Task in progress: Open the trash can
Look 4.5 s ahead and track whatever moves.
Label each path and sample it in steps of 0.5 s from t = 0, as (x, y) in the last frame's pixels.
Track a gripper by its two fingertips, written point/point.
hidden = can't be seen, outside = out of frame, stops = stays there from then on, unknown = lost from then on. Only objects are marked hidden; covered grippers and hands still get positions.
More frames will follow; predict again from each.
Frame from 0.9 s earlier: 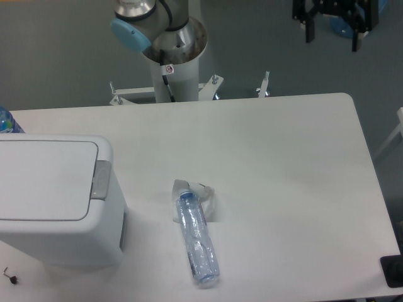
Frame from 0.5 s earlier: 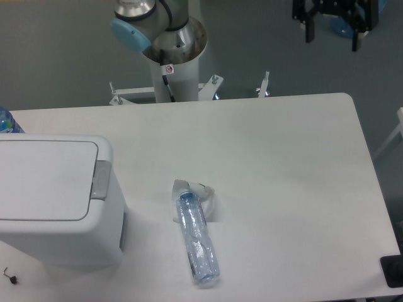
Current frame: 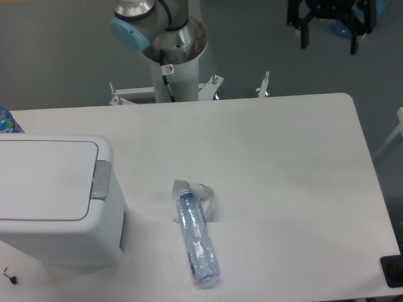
white trash can lid: (45, 180) (45, 180) (45, 180) (45, 180) (45, 180) (45, 180) (45, 180) (45, 180) (11, 148) hidden
gripper: (355, 50)/(309, 45) (332, 76)/(282, 78) (277, 124)/(226, 128) (215, 159)/(164, 161) (180, 174)/(130, 175) (163, 180)/(113, 179) (158, 184)/(108, 183) (156, 187)/(107, 186) stops

